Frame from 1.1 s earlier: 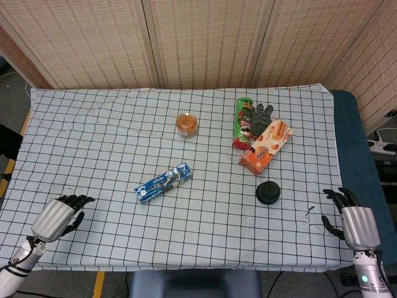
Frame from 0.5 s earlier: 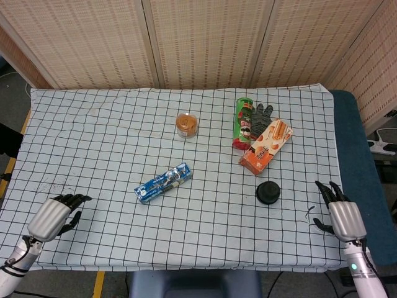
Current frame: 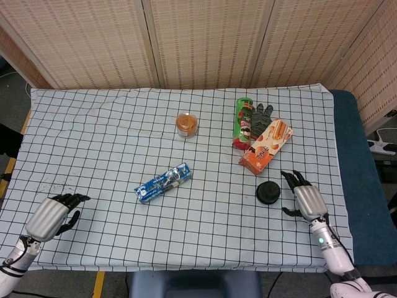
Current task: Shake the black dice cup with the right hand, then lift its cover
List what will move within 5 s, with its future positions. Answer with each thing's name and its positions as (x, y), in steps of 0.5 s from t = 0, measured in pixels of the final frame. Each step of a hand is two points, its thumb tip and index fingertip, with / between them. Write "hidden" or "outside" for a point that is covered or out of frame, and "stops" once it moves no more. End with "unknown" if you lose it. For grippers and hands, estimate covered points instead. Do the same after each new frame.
black dice cup cover: (269, 192) (269, 192) (268, 193) (267, 195) (266, 196) (263, 197) (260, 195) (258, 188) (293, 184) (288, 184) (278, 184)
black dice cup base: (267, 193) (267, 193) (267, 193) (267, 195) (265, 196) (262, 197) (260, 195) (258, 189) (293, 185) (287, 184) (277, 184)
right robot hand: (282, 209)/(281, 172) (272, 209)/(269, 173) (271, 207)/(268, 177) (272, 207)/(269, 182) (270, 208)/(266, 183) (264, 209)/(259, 183) (260, 209)/(256, 183) (258, 203)/(254, 176) (293, 198)/(290, 172) (286, 198)/(285, 170) (276, 198)/(275, 170)

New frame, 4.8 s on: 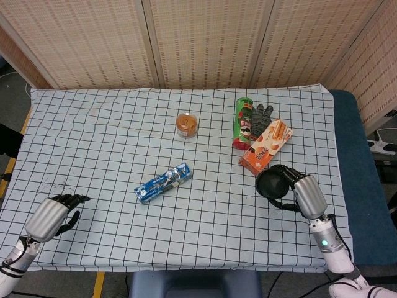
black dice cup cover: (272, 184) (284, 184) (270, 188) (266, 189) (269, 189) (267, 191) (263, 194) (263, 194) (262, 194) (261, 193) (279, 193)
black dice cup base: (270, 184) (285, 185) (270, 188) (266, 189) (268, 189) (266, 192) (262, 195) stops
right robot hand: (269, 199)/(269, 169) (285, 198)/(281, 172) (271, 202)/(266, 175) (268, 203)/(262, 176) (270, 202)/(266, 176) (267, 204)/(264, 178) (266, 206)/(260, 180) (268, 206)/(261, 178) (267, 205)/(261, 178) (266, 204)/(260, 179) (282, 204)/(278, 180)

